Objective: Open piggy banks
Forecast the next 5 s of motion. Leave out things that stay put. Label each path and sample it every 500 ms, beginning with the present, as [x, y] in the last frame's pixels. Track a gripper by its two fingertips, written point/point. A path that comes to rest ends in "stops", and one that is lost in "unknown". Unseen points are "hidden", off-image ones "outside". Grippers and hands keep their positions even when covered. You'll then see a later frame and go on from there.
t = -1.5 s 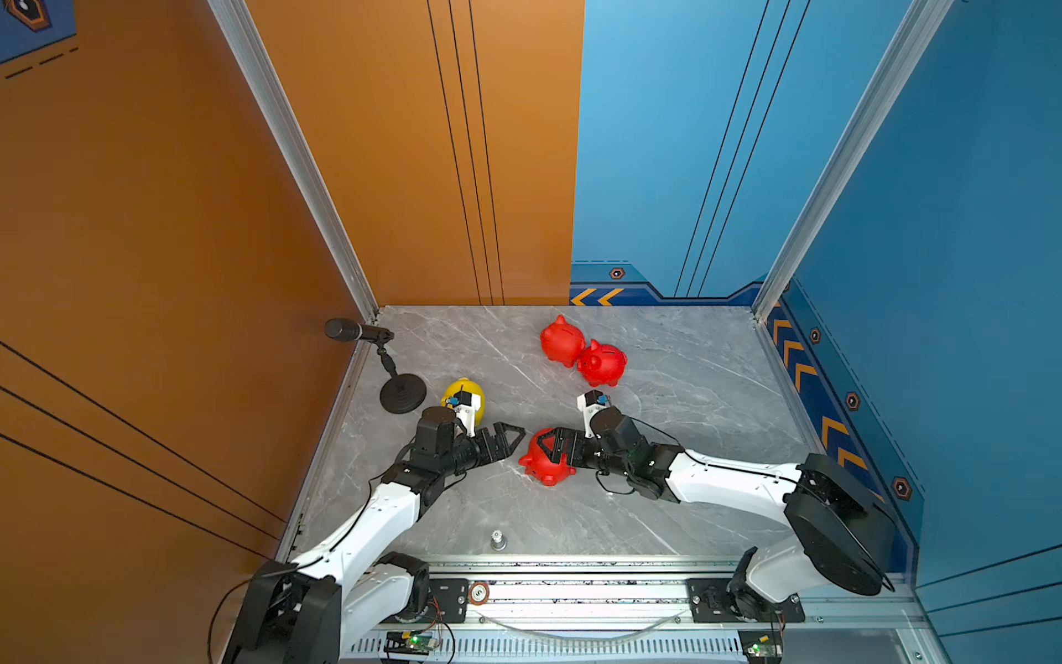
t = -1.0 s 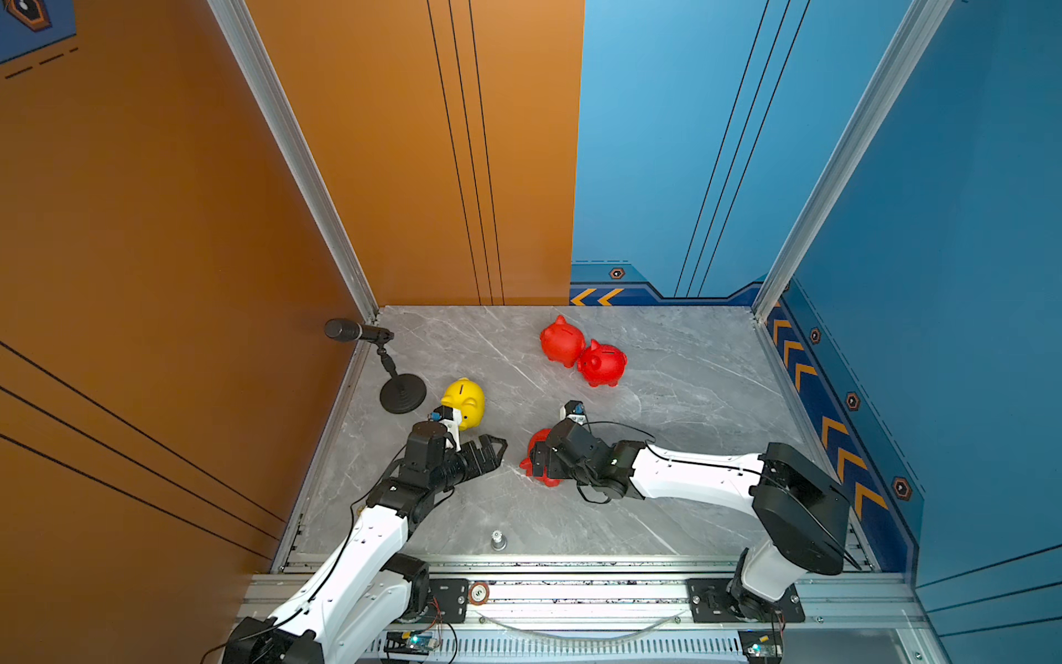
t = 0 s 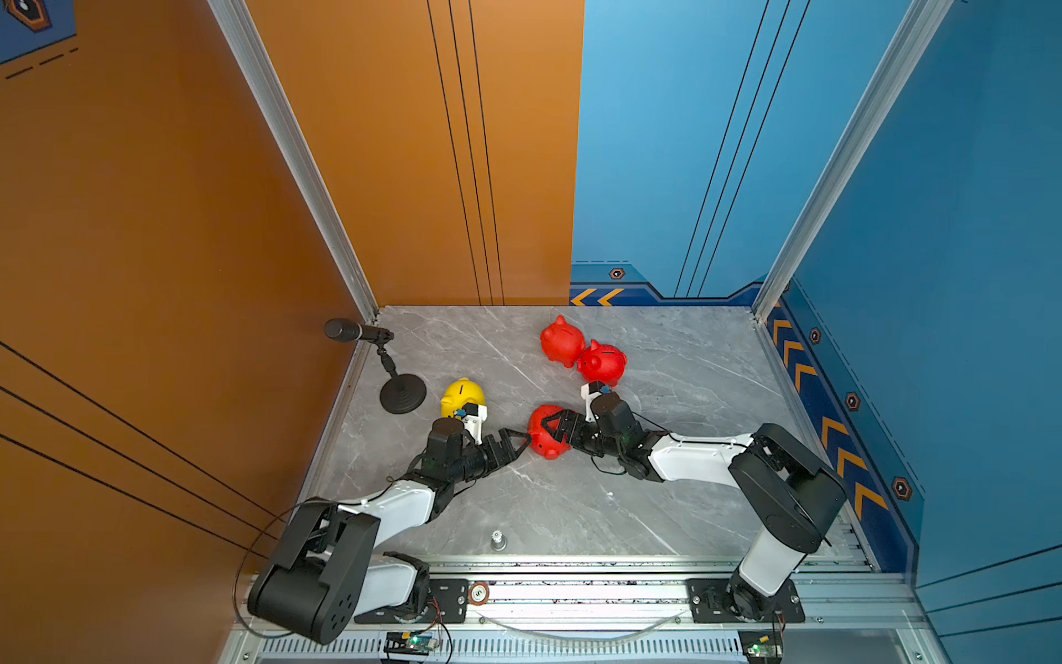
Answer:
red piggy bank: [549, 432] [549, 429] [548, 426] [548, 423] [549, 425] [541, 430] [534, 438] [535, 439] [540, 433] [550, 415] [561, 394]
robot's left gripper: [509, 451]/[530, 438] [520, 445]/[537, 432] [521, 433]/[533, 420] [531, 428]/[540, 417] [529, 428]/[541, 417] [514, 414]/[542, 408] [526, 424]/[560, 435] [524, 419]/[557, 432] [527, 421]/[561, 431] [538, 417]/[564, 412] [548, 389]/[555, 379]
robot's right gripper: [545, 423]/[567, 433] [545, 418]/[564, 429] [547, 415]/[565, 426] [548, 414]/[566, 426] [553, 413]/[575, 426] [582, 408]/[614, 413] [589, 419]/[623, 419] [592, 420]/[626, 418] [593, 420]/[627, 418] [596, 413]/[618, 410] [614, 408]/[624, 405]

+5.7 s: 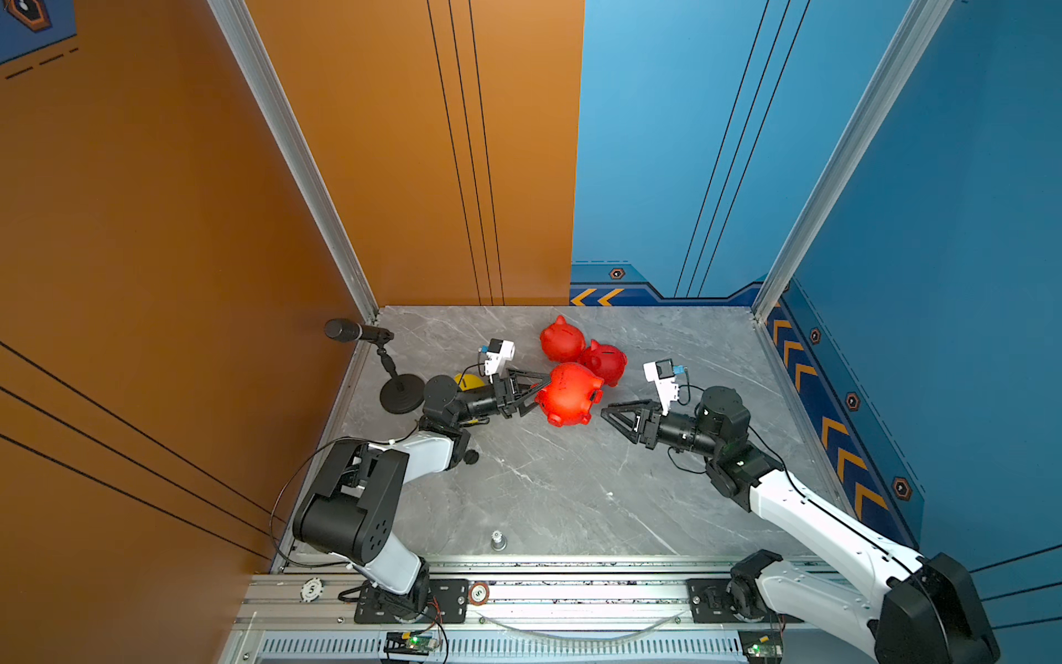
red piggy bank: [569, 393] [569, 397] [566, 408] [566, 411] [564, 414] [564, 415] [563, 410] stops
robot's left gripper: [551, 390]/[549, 379] [551, 393]/[549, 381] [548, 404]/[545, 391] [548, 407]/[545, 395] [547, 411]/[544, 399] [548, 412]/[545, 400] [547, 409]/[544, 397] [545, 405]/[541, 393] stops
robot's right gripper: [602, 412]/[609, 408] [594, 427]/[603, 417] [594, 440]/[602, 424] [590, 437]/[597, 423] [586, 432]/[593, 420] [584, 427]/[589, 418] [581, 419]/[584, 415] [580, 410]/[581, 408] [580, 408]/[581, 407] [585, 415]/[585, 414] [603, 418]/[604, 417]

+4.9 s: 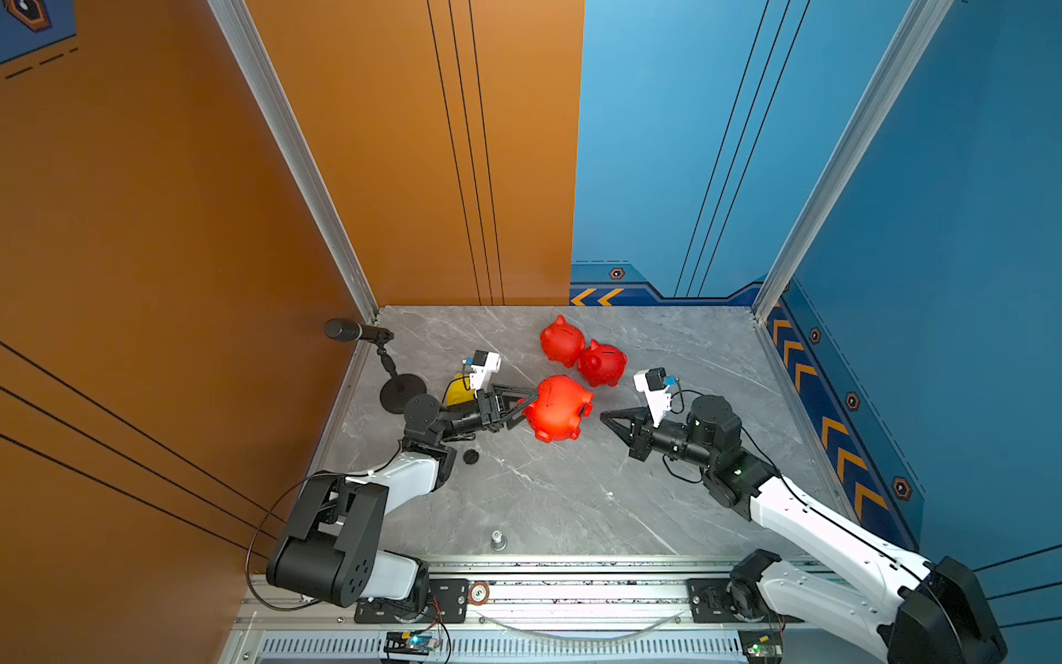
red piggy bank: [559, 407] [559, 407] [558, 407] [558, 405] [556, 402] [552, 397] [552, 406] [554, 418] [553, 415] [552, 421] [550, 433]
robot's left gripper: [539, 403]/[536, 395] [539, 403]/[536, 395] [540, 403]/[537, 395] [539, 401]/[536, 394] [539, 399]/[536, 393] [534, 394]/[530, 388] [534, 393]/[530, 387] [539, 402]/[536, 395] [536, 401]/[533, 392] [534, 405]/[537, 395] [546, 418]/[577, 433]
robot's right gripper: [601, 416]/[602, 416] [589, 428]/[592, 424] [580, 419]/[584, 413] [578, 412]/[582, 407] [576, 408]/[582, 402] [569, 402]/[570, 400] [568, 412]/[569, 410] [574, 433]/[575, 432] [578, 443]/[579, 441] [588, 436]/[603, 417] [609, 419]/[645, 402]

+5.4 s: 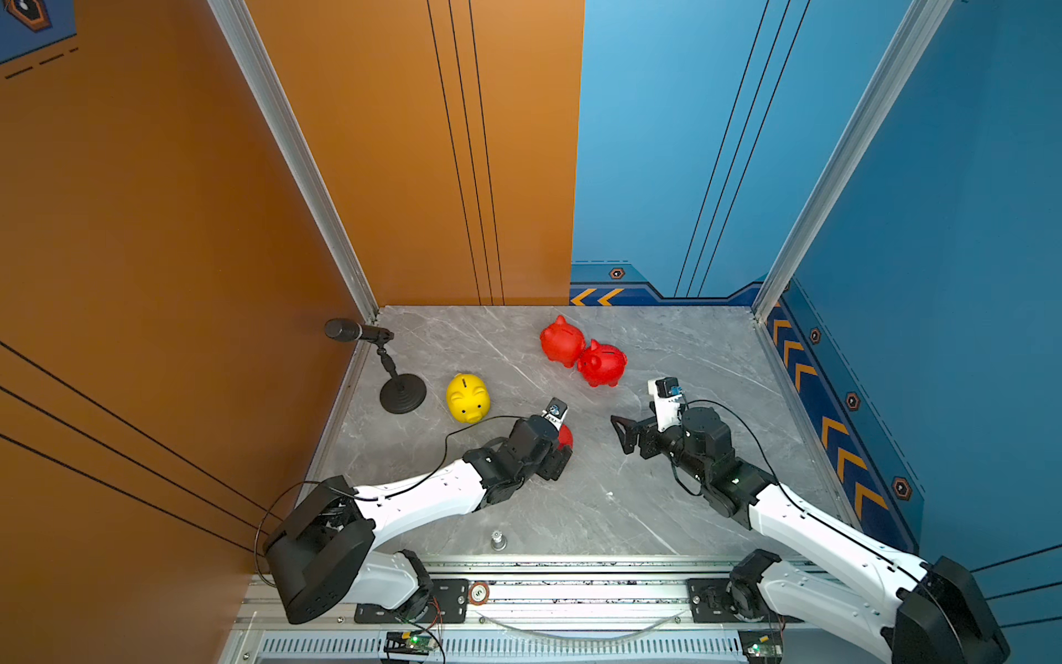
red piggy bank: [549, 443] [543, 438] [541, 448] [539, 452] [536, 453] [534, 453] [529, 448] [527, 445] [526, 444] [526, 443] [567, 441]
robot's left gripper: [536, 428]/[567, 447] [528, 415]/[560, 433] [524, 420]/[562, 439] [536, 416]/[575, 434] [523, 441]/[562, 459] [516, 441]/[555, 457] [510, 436]/[552, 446] [504, 435]/[547, 439] [501, 443]/[542, 438] [503, 443]/[539, 437] [553, 448]/[582, 438]
robot's right gripper: [613, 418]/[649, 405] [612, 415]/[649, 403] [611, 416]/[648, 403] [609, 412]/[645, 402] [600, 413]/[635, 405] stops

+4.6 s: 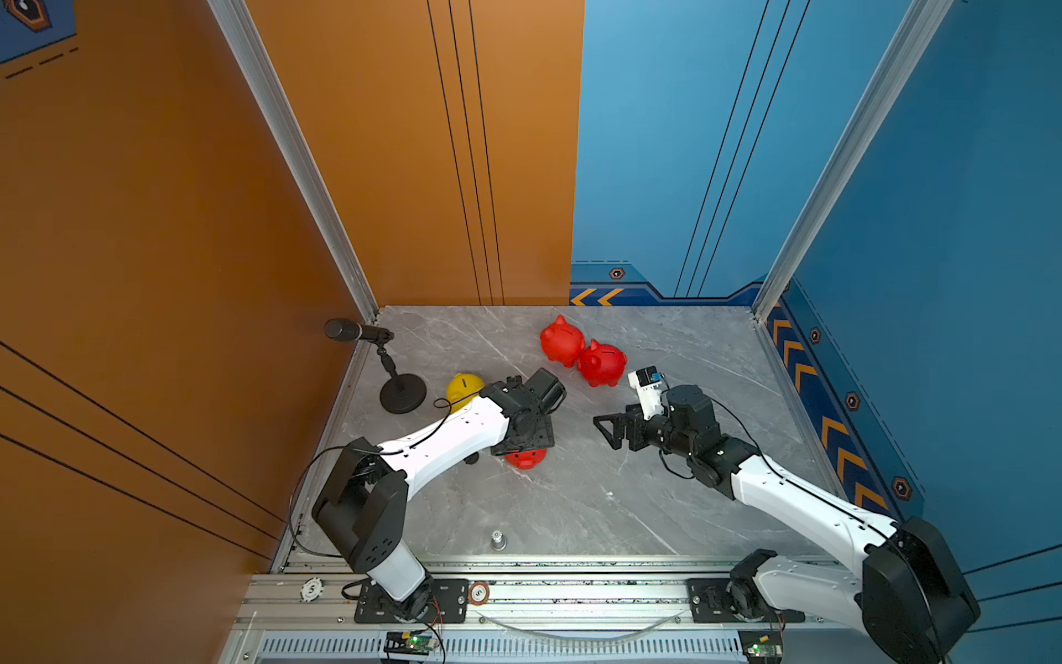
red piggy bank: [526, 443] [577, 440] [561, 442] [558, 442] [555, 442] [552, 442] [546, 442] stops
robot's left gripper: [506, 443]/[542, 438] [554, 447]/[580, 436] [533, 448]/[561, 431] [529, 447]/[558, 433] [528, 435]/[557, 426] [531, 421]/[562, 419] [535, 418]/[566, 417] [525, 430]/[556, 428] stops
robot's right gripper: [595, 420]/[626, 409] [597, 417]/[628, 407] [596, 419]/[627, 411] [597, 431]/[631, 428] [577, 447]/[611, 442] [575, 445]/[609, 440] [568, 445]/[602, 439] [556, 451]/[589, 444] [591, 448]/[610, 443] [569, 448]/[576, 445] [559, 444]/[564, 442]

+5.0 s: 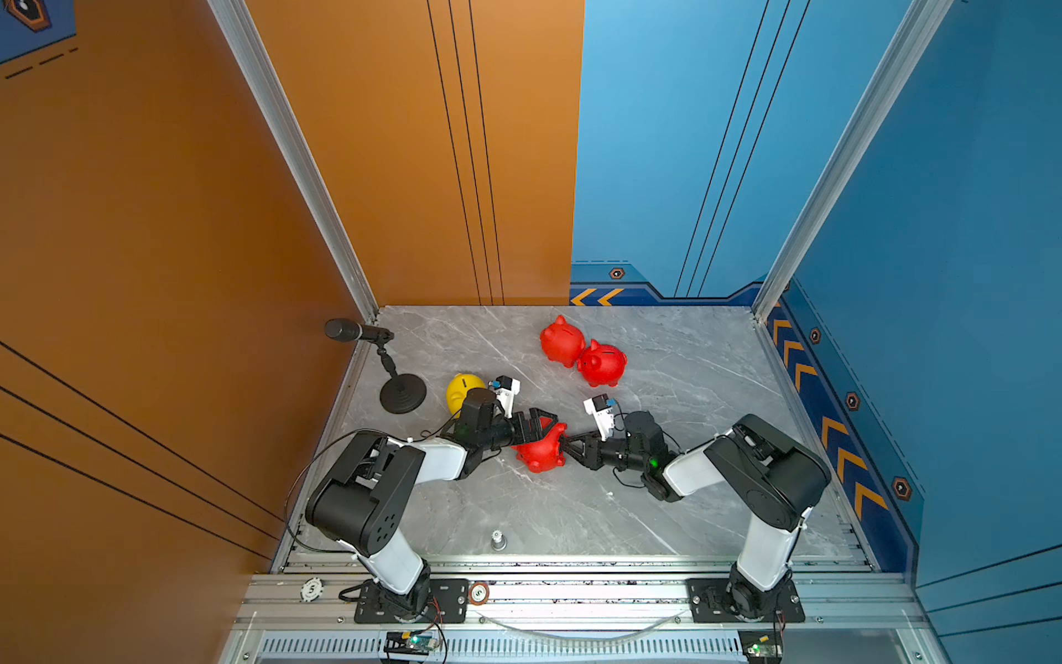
black round plug: [561, 445] [561, 441] [559, 442] [559, 455] hidden hidden hidden [579, 475] [583, 467] [577, 436] [533, 413]
robot's left gripper: [532, 426]/[557, 421] [533, 426]/[558, 422] [533, 424]/[558, 421] [538, 421]/[562, 421] [542, 420]/[564, 419] [546, 427]/[568, 426] [543, 433]/[567, 429] [539, 430]/[564, 426] [516, 407]/[545, 403] [458, 420]/[497, 412] [433, 438]/[477, 432]
robot's right gripper: [559, 444]/[564, 442] [556, 441]/[558, 440] [556, 440]/[556, 440] [558, 457]/[559, 456] [560, 461]/[560, 460] [572, 465]/[572, 464] [592, 466]/[593, 465] [583, 475]/[584, 474] [580, 468]/[581, 467] [577, 434]/[578, 433] [528, 417]/[529, 416]

